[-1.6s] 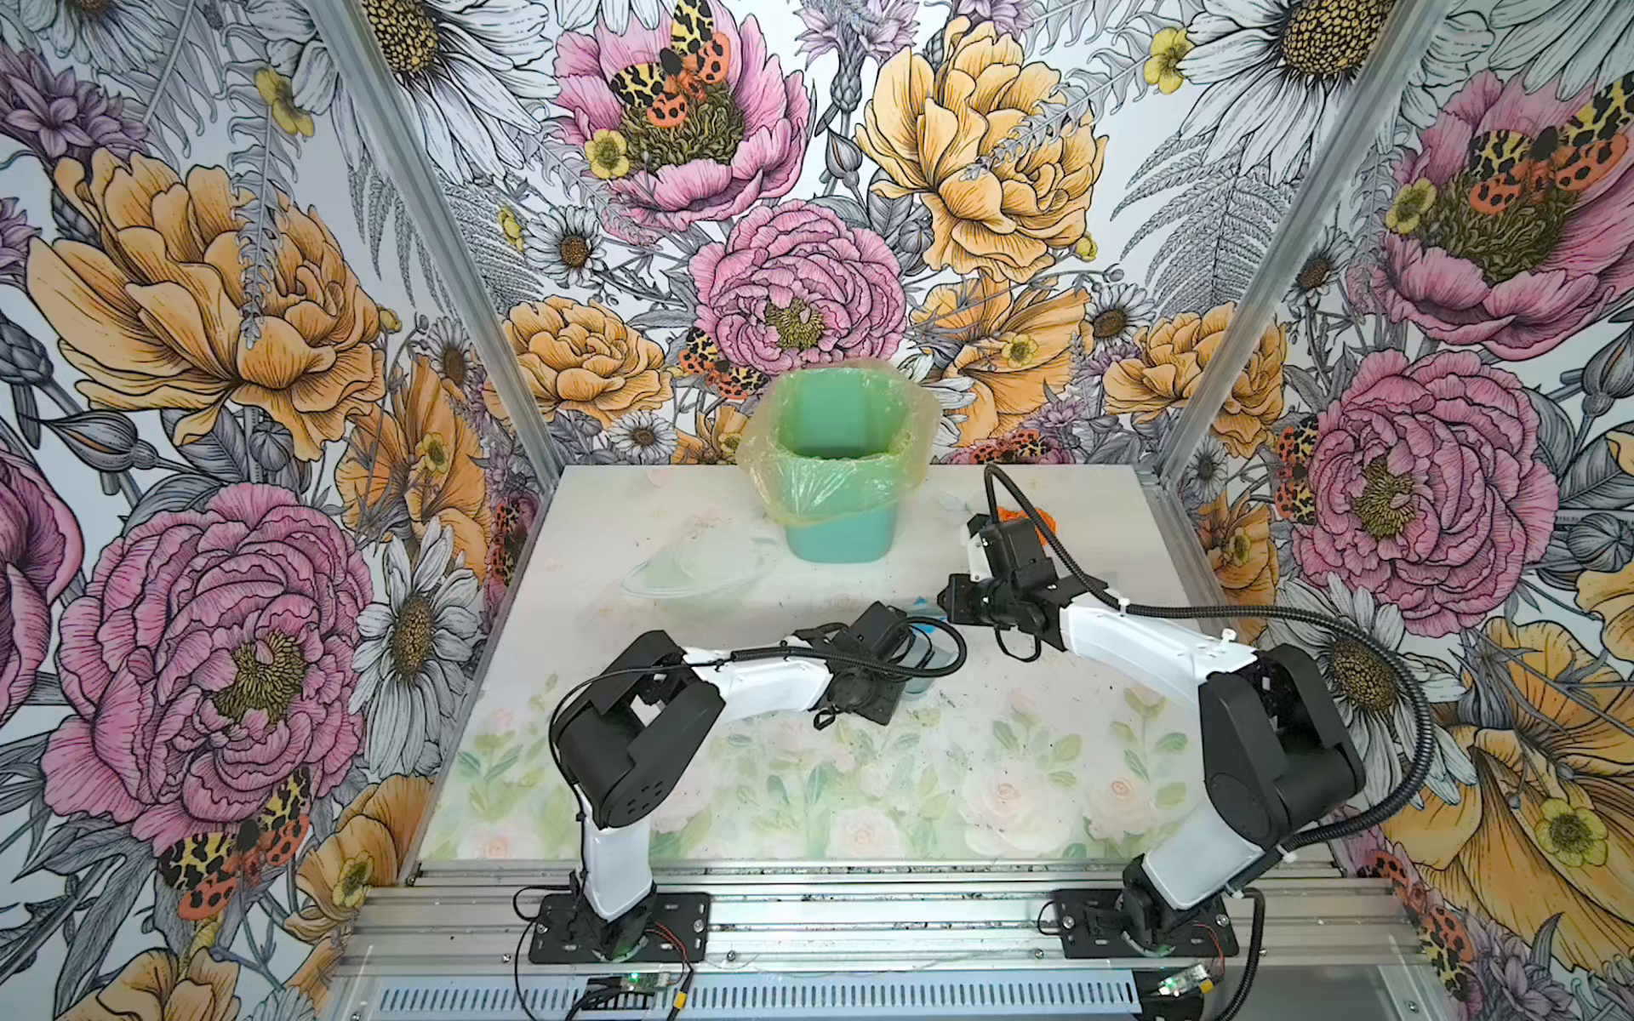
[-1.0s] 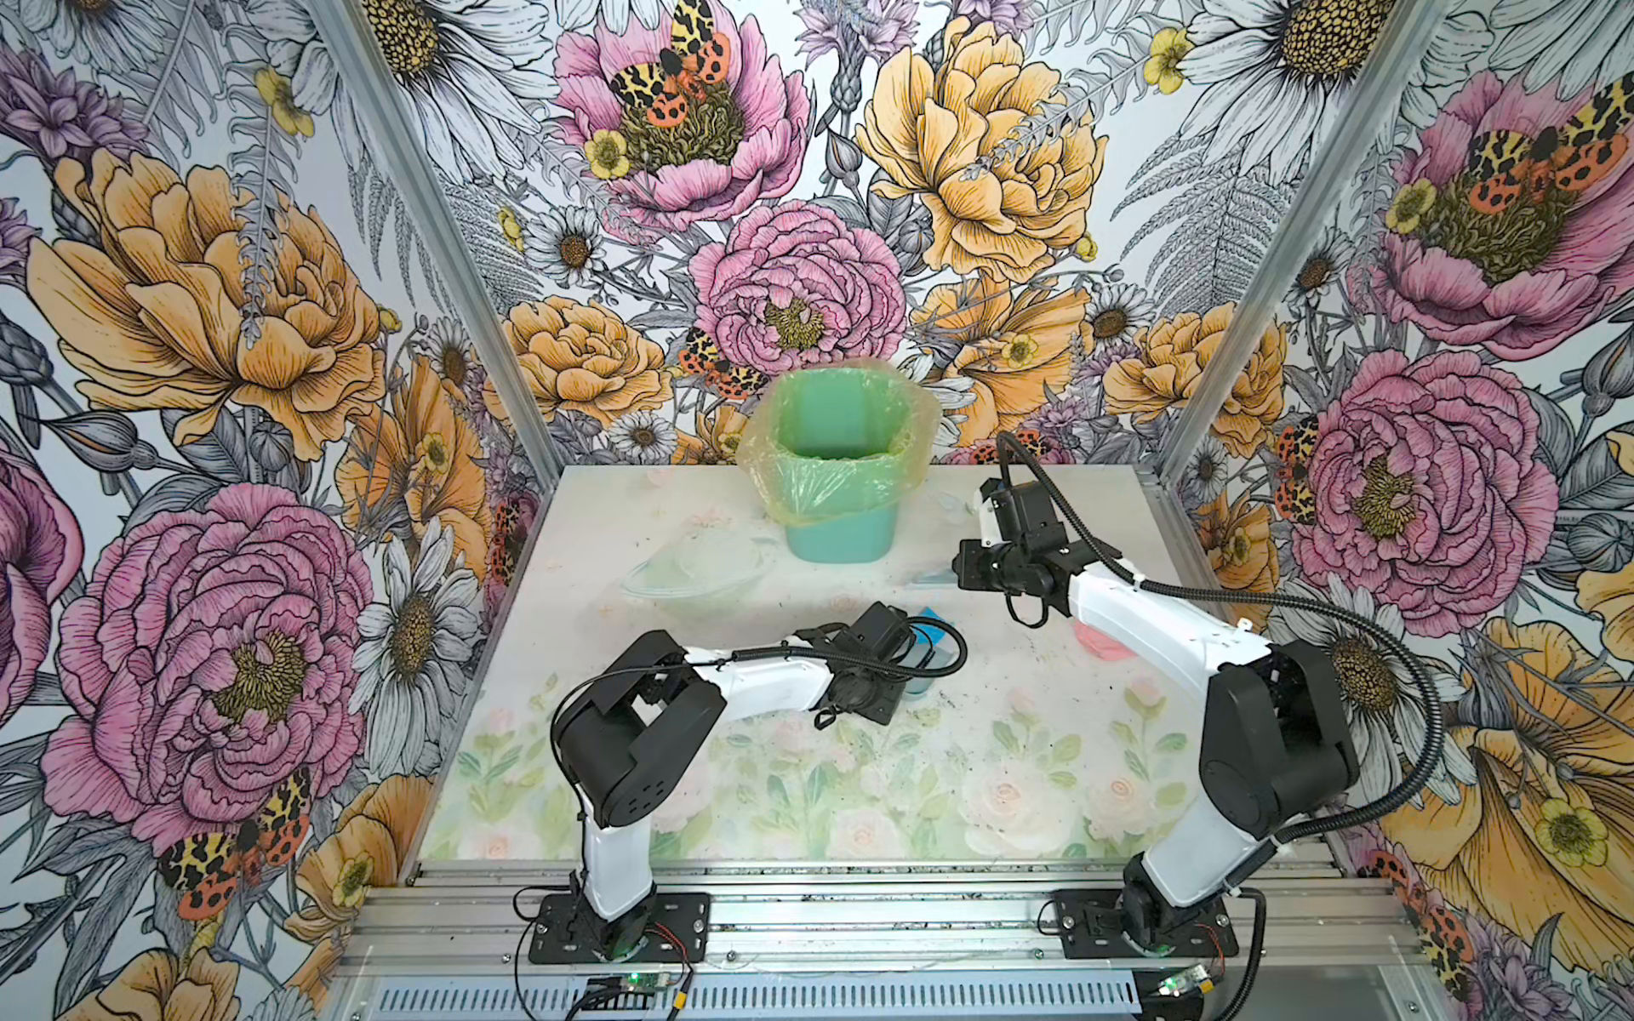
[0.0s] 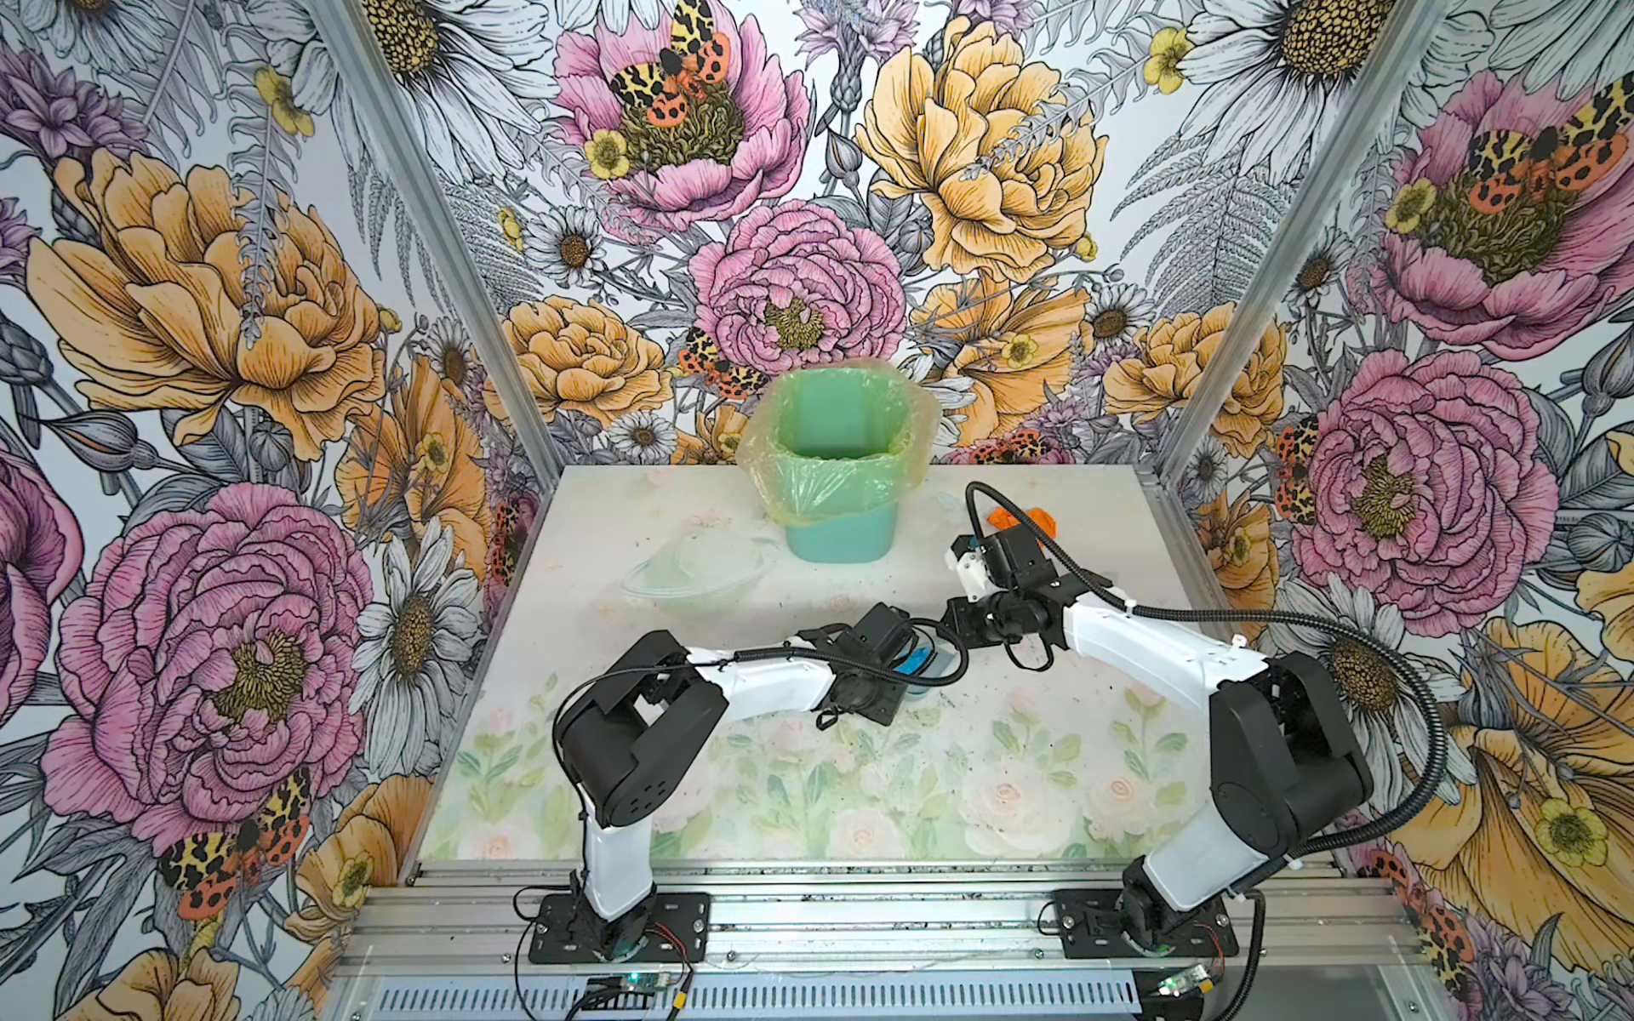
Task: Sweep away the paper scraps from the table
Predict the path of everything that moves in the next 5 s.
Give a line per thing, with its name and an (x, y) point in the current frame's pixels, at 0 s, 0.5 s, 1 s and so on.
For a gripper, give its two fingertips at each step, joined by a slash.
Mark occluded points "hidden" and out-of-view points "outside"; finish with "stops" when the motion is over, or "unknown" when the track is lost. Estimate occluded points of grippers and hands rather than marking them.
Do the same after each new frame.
blue paper scrap: (911, 656) (925, 631) (939, 607) (949, 565) (915, 459) (864, 395) (839, 382) (832, 378) hidden hidden hidden
grey-blue dustpan: (906, 651) (919, 628) (932, 606) (941, 563) (907, 451) (852, 387) (827, 374) (816, 368) stops
small hand brush: (942, 633) (988, 622) (1034, 611) (1060, 610) (1058, 621) stops
left gripper: (891, 648)/(901, 661) (900, 625)/(910, 638) (909, 601)/(919, 614) (912, 558)/(923, 571) (866, 450)/(877, 463) (816, 395)/(826, 407) (799, 379)/(812, 389) (801, 374)/(813, 383) (807, 381)/(819, 382) (814, 388)/(825, 381) (817, 397)/(827, 387)
right gripper: (945, 618)/(947, 633) (995, 610)/(995, 625) (1045, 602)/(1043, 617) (1075, 601)/(1072, 616) (1073, 609)/(1070, 624) (1072, 611)/(1069, 626) stops

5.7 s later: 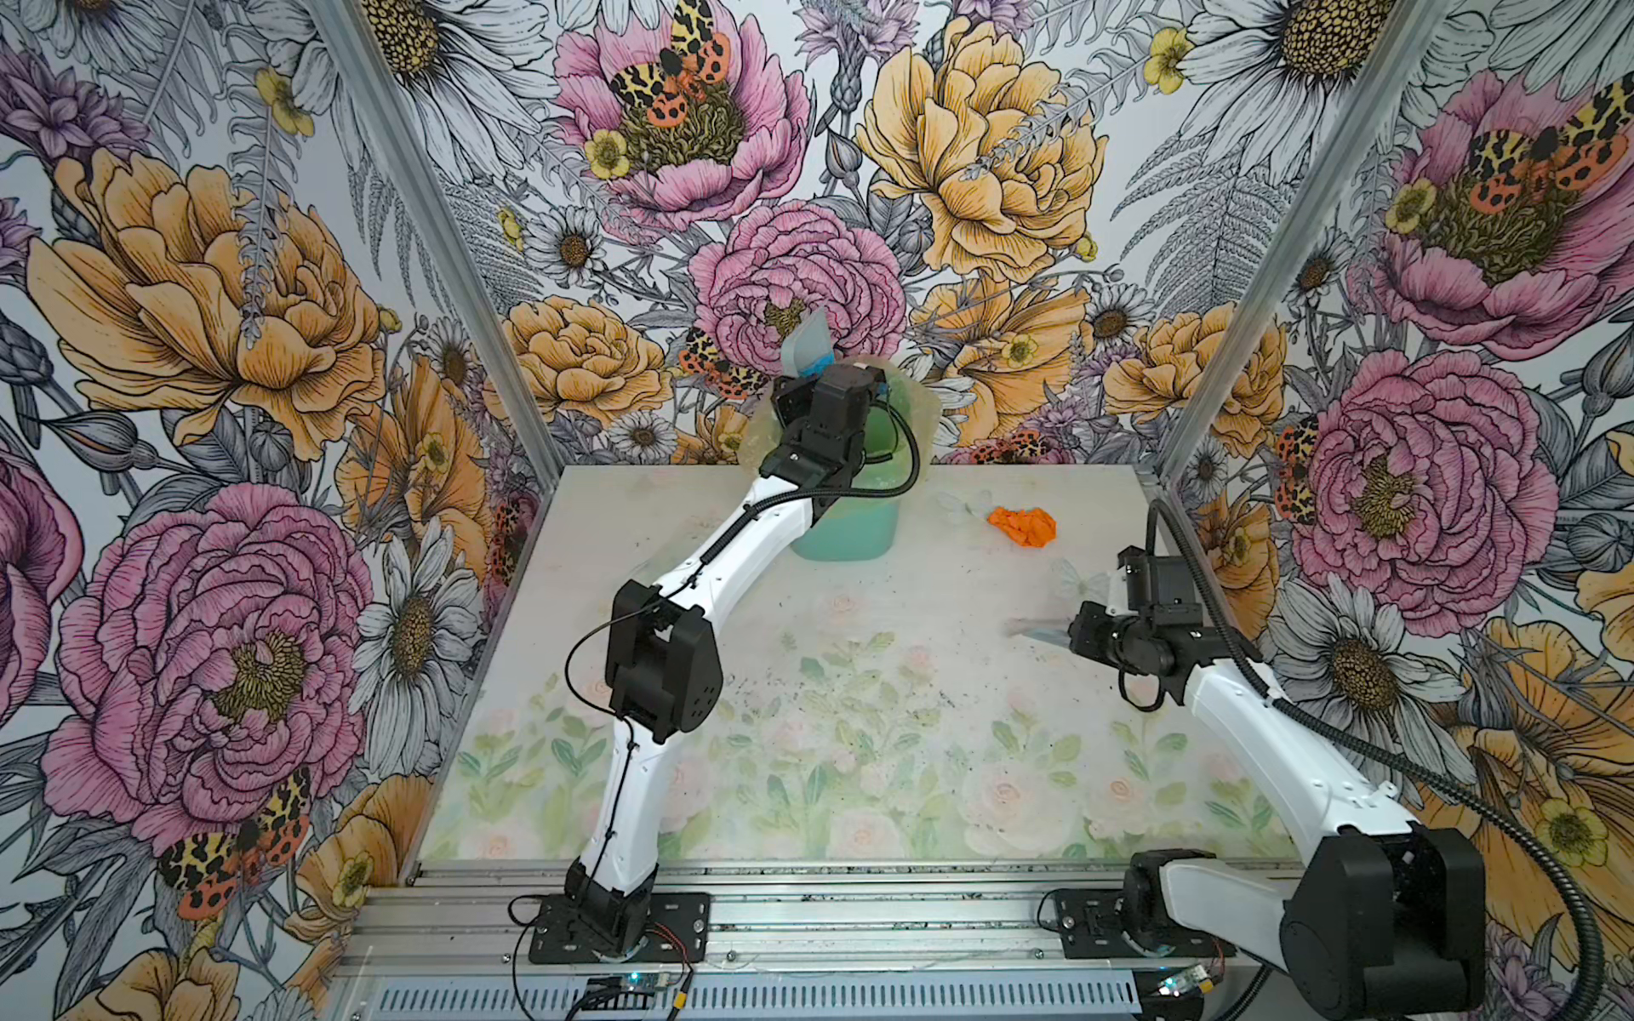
grey-blue dustpan: (807, 355) (802, 337) (802, 337) (802, 317) (837, 338) (886, 391) (930, 447) (957, 482) (963, 511) (968, 555) (972, 607)
small hand brush: (1057, 633) (1057, 633) (1057, 633) (1064, 629) (1076, 628) (1090, 629) (1103, 630) (1109, 631) (1112, 632) stops
left gripper: (814, 385)/(825, 375) (807, 375)/(820, 368) (807, 373)/(820, 365) (801, 356)/(816, 354) (821, 371)/(836, 377) (854, 418)/(869, 429) (886, 471)/(899, 485) (910, 503)/(923, 518) (920, 521)/(931, 536) (934, 556)/(944, 571) (949, 601)/(959, 616)
right gripper: (1072, 625)/(1070, 641) (1072, 628)/(1070, 643) (1072, 628)/(1070, 643) (1080, 624)/(1077, 640) (1090, 624)/(1086, 640) (1103, 627)/(1098, 642) (1116, 629)/(1111, 645) stops

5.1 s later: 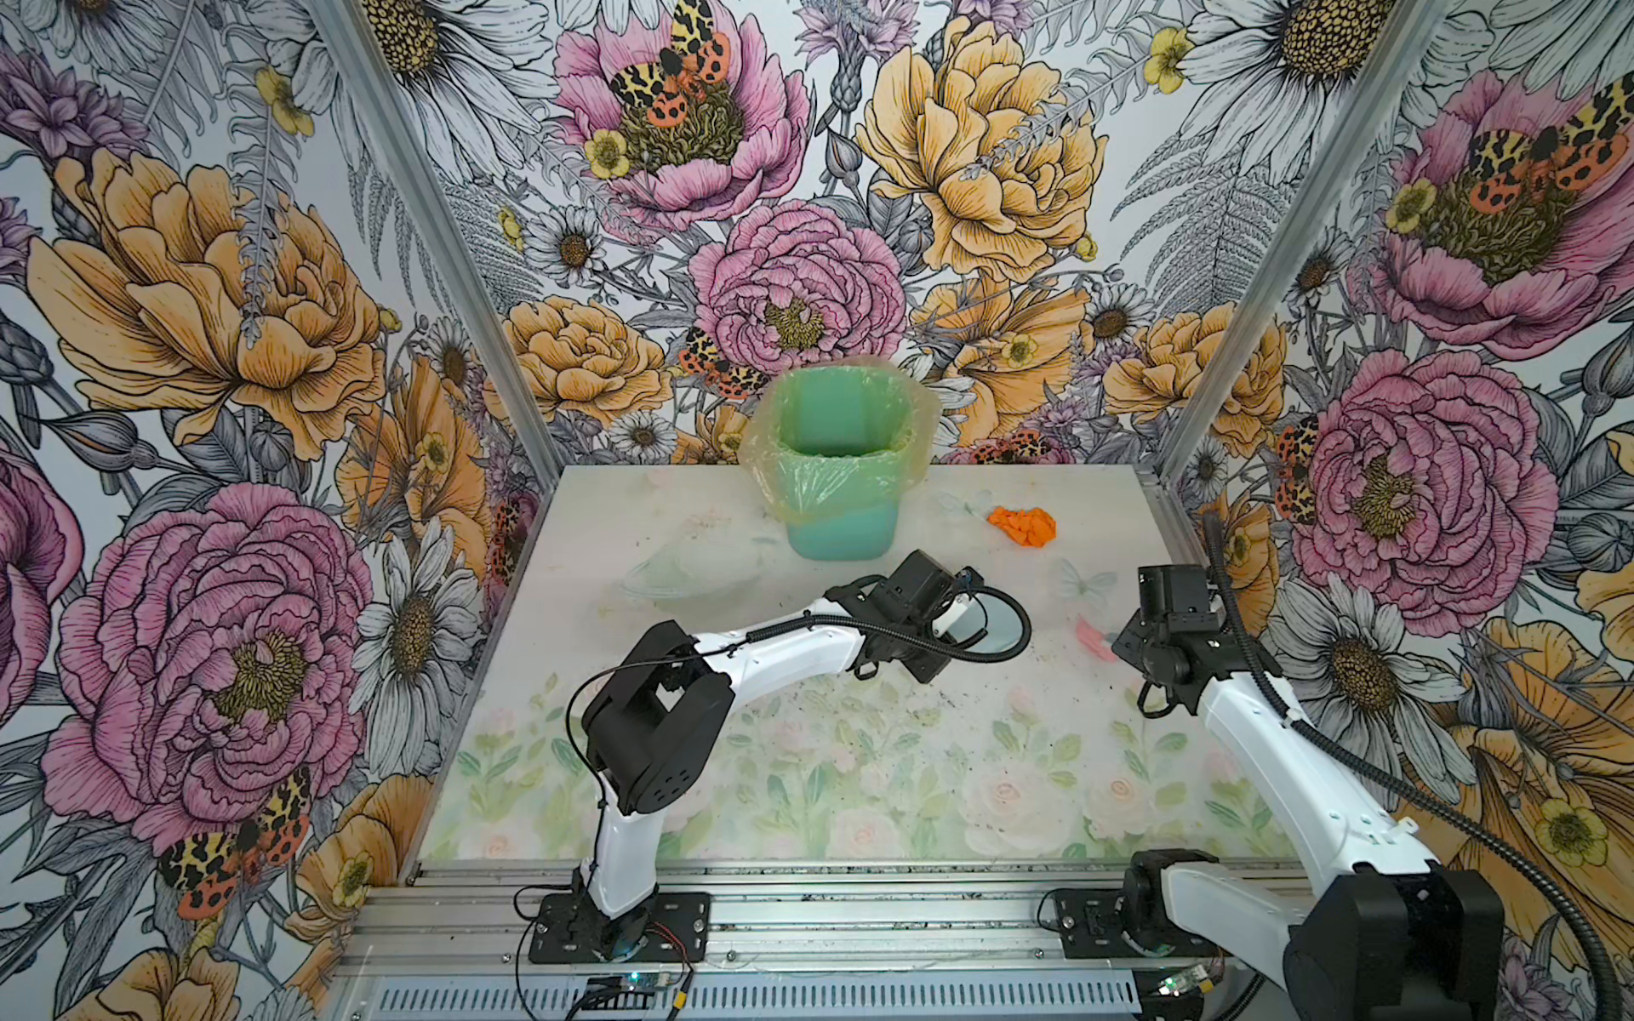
pink paper scrap: (1098, 638) (1098, 638) (1098, 638) (1098, 638) (1088, 636) (1069, 646) (1049, 651) (1033, 654) (1016, 661) (998, 667) (990, 665)
grey-blue dustpan: (973, 618) (974, 633) (976, 648) (978, 664) stops
small hand brush: (1121, 641) (1122, 639) (1123, 637) (1123, 636) (1109, 631) (1077, 645) (1074, 643) (1074, 639) (1062, 653) (1059, 667) (1073, 668)
left gripper: (952, 610)/(963, 625) (955, 623)/(965, 638) (957, 636)/(968, 651) (960, 648)/(970, 664) (973, 655)/(983, 670) (975, 656)/(985, 671) (975, 657)/(985, 673) (975, 659)/(985, 674) (975, 656)/(985, 671) stops
right gripper: (1121, 636)/(1116, 651) (1119, 633)/(1114, 648) (1117, 630)/(1112, 646) (1116, 628)/(1111, 643) (1097, 624)/(1092, 639) (1068, 635)/(1065, 650) (1068, 633)/(1066, 648) (1073, 629)/(1070, 645) (1067, 646)/(1065, 661) (1066, 662)/(1063, 678) (1075, 663)/(1071, 678)

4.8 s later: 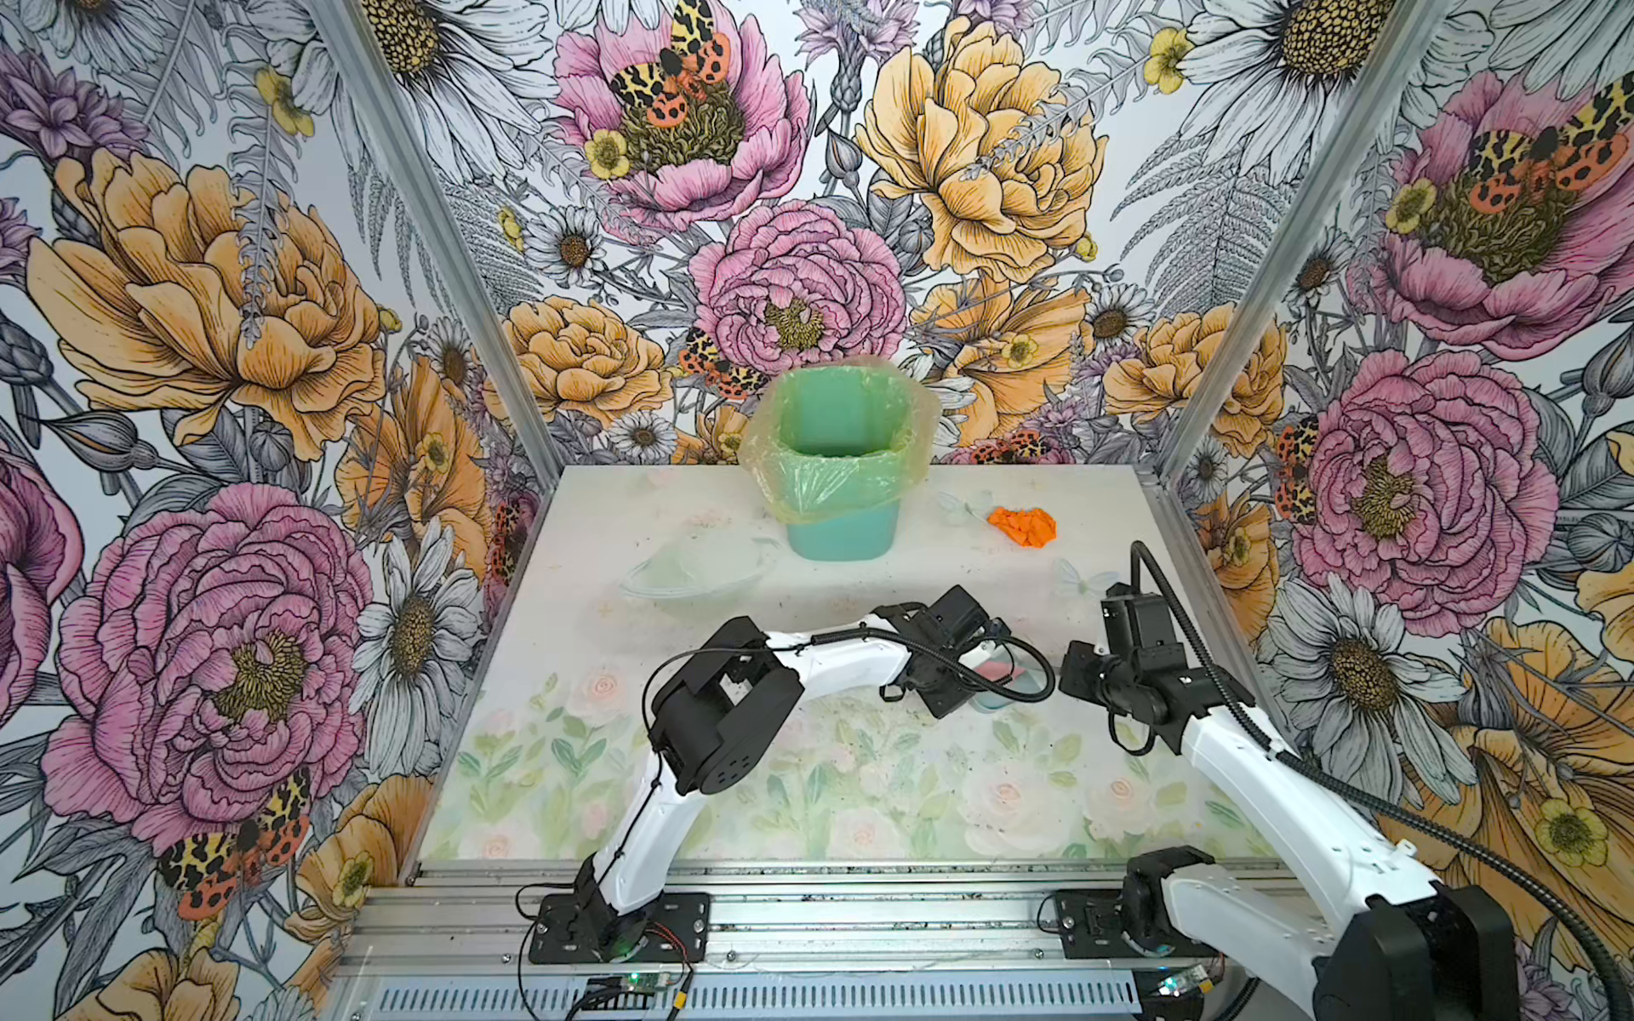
pink paper scrap: (993, 669) (988, 644) (994, 598) (985, 539) (939, 456) (909, 404) (904, 401) (873, 388) hidden hidden hidden
grey-blue dustpan: (993, 669) (989, 643) (995, 594) (983, 533) (938, 449) (908, 395) (899, 385) (860, 368) (830, 358) (813, 351) (814, 347)
small hand brush: (1059, 671) (1090, 647) (1110, 621) (1111, 631) (1100, 647) (1093, 656) stops
left gripper: (973, 648)/(983, 664) (967, 627)/(977, 643) (968, 584)/(978, 599) (954, 527)/(965, 542) (908, 448)/(919, 462) (878, 398)/(888, 411) (871, 391)/(881, 403) (840, 375)/(850, 385) (824, 372)/(836, 379) stops
right gripper: (1065, 666)/(1062, 682) (1095, 646)/(1089, 661) (1121, 624)/(1114, 639) (1122, 631)/(1115, 647) (1113, 647)/(1106, 662) (1108, 656)/(1100, 671) stops

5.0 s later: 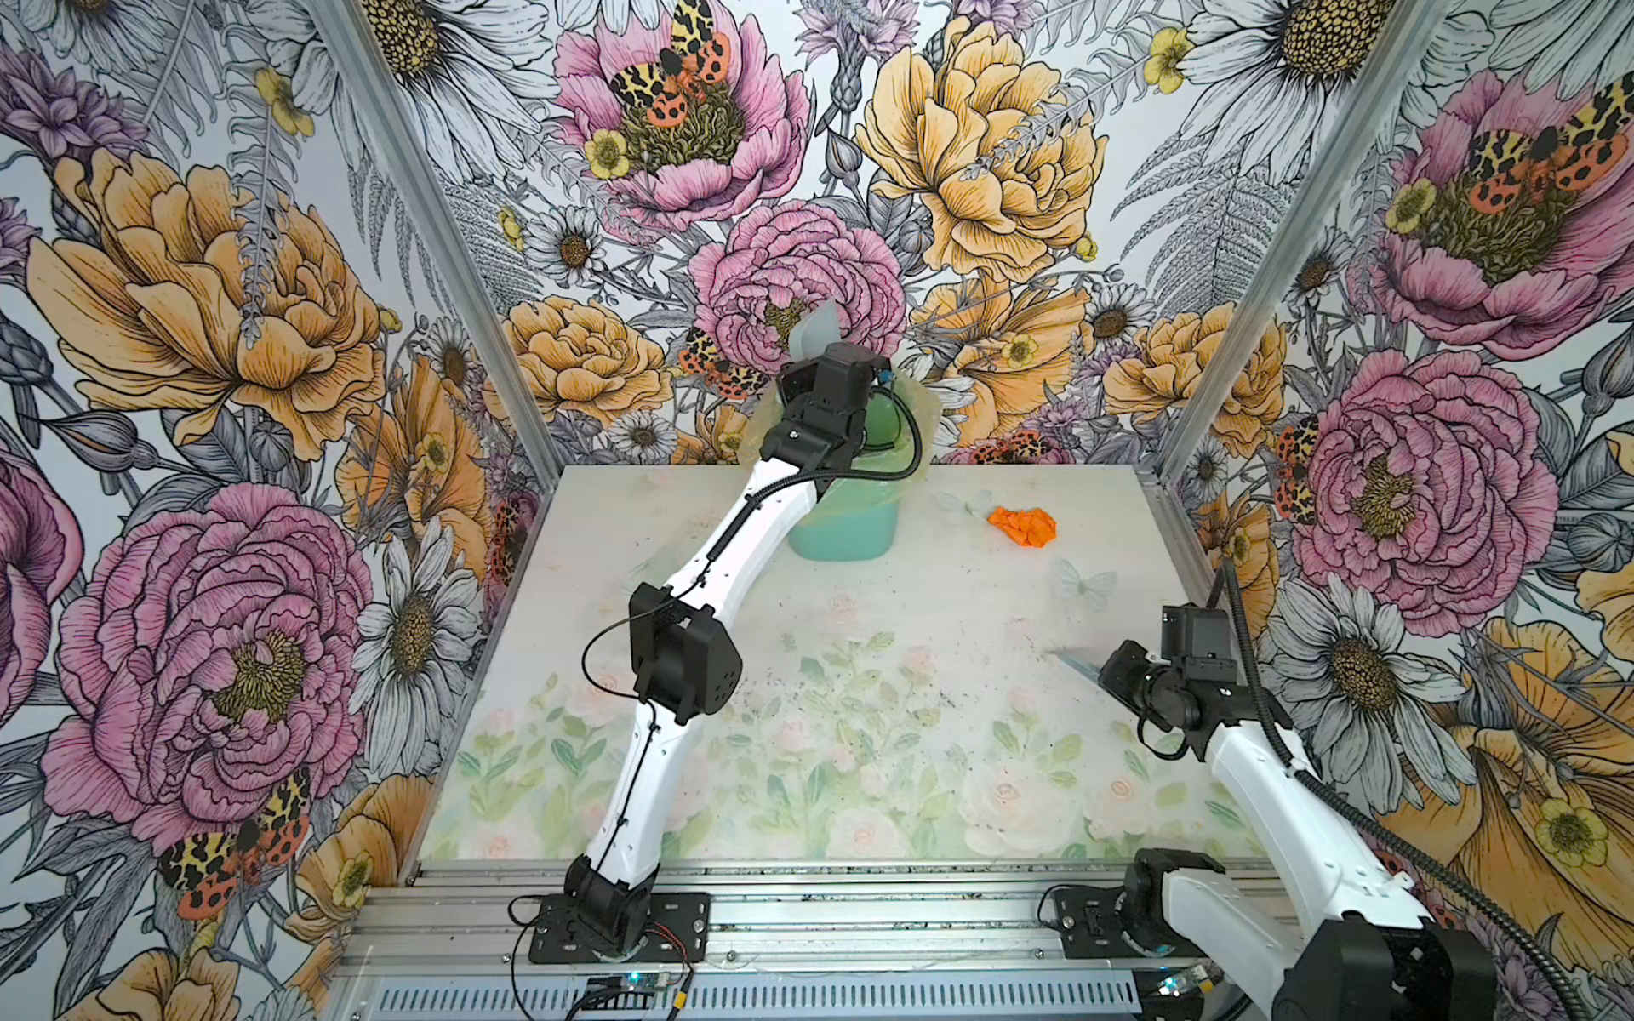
grey-blue dustpan: (814, 347) (817, 365) (813, 352) (813, 330) (814, 306) (849, 356) (893, 424) (937, 493) (939, 536) (941, 580) (944, 608)
small hand brush: (1093, 669) (1093, 669) (1093, 669) (1094, 670) (1095, 671) (1105, 633) (1117, 586) (1128, 539) (1100, 527) (1071, 515) (1048, 520)
left gripper: (817, 378)/(830, 370) (820, 391)/(832, 383) (815, 382)/(828, 374) (813, 364)/(827, 359) (812, 344)/(827, 343) (832, 388)/(846, 392) (856, 448)/(870, 458) (881, 508)/(894, 523) (889, 541)/(901, 556) (898, 574)/(908, 589) (908, 597)/(918, 612)
right gripper: (1108, 666)/(1100, 682) (1108, 666)/(1100, 682) (1108, 666)/(1100, 682) (1109, 667)/(1101, 683) (1110, 668)/(1103, 684) (1116, 632)/(1108, 648) (1124, 587)/(1114, 602) (1131, 541)/(1121, 556) (1100, 524)/(1091, 539) (1069, 507)/(1061, 522) (1045, 510)/(1038, 525)

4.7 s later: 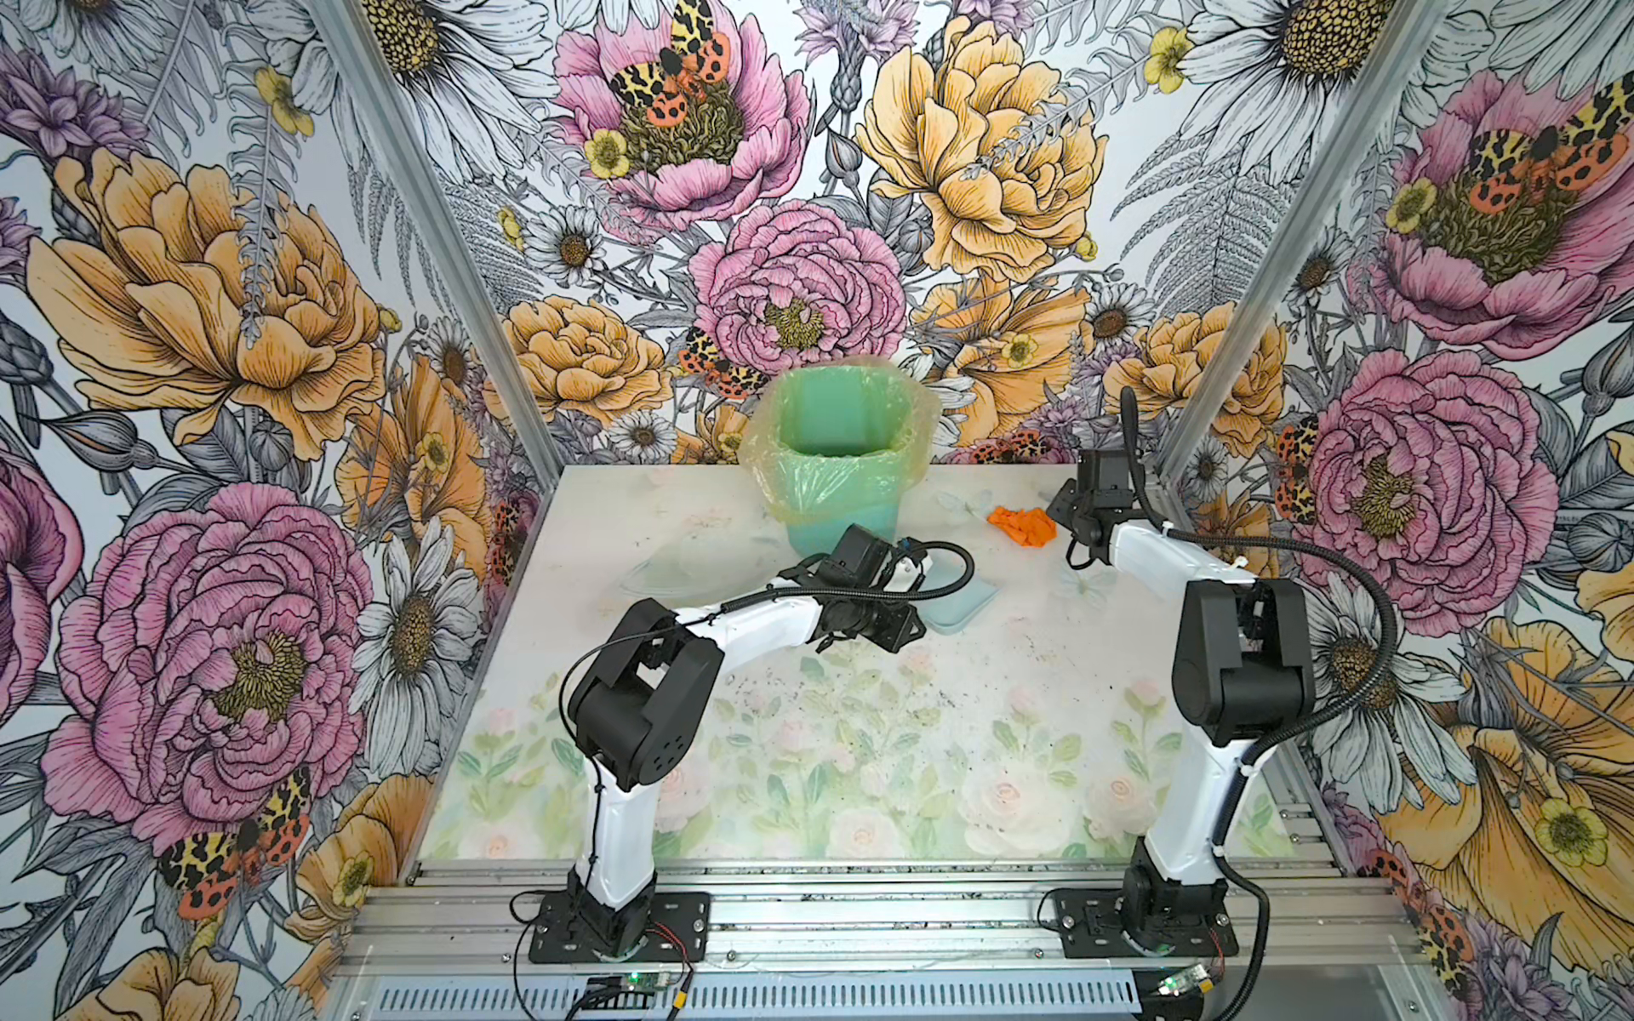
orange paper scrap: (1021, 526) (1010, 537) (998, 549) (989, 574) (980, 602) (978, 614) (978, 615) (963, 633) (951, 646) (948, 621) (956, 571)
grey-blue dustpan: (942, 597) (946, 615) (949, 632) (951, 636) (952, 636) (952, 636) (952, 636) (951, 636) (950, 636) (945, 611) (950, 561)
small hand brush: (1059, 510) (1040, 527) (1020, 543) (1005, 588) (991, 640) (1019, 612) (1026, 588) (994, 609) (982, 623) (1030, 604) (1054, 609)
left gripper: (901, 587)/(911, 602) (912, 603)/(922, 619) (922, 620)/(932, 635) (926, 623)/(937, 638) (929, 623)/(939, 638) (929, 623)/(940, 638) (929, 623)/(940, 638) (928, 621)/(938, 637) (927, 620)/(937, 636) (922, 599)/(932, 614) (925, 552)/(935, 568)
right gripper: (1057, 500)/(1049, 516) (1037, 517)/(1031, 532) (1018, 533)/(1012, 548) (1005, 582)/(1002, 597) (995, 639)/(995, 655) (1032, 618)/(1028, 634) (1029, 577)/(1024, 593) (999, 600)/(996, 615) (992, 622)/(991, 637) (1044, 608)/(1040, 623) (1068, 612)/(1063, 627)

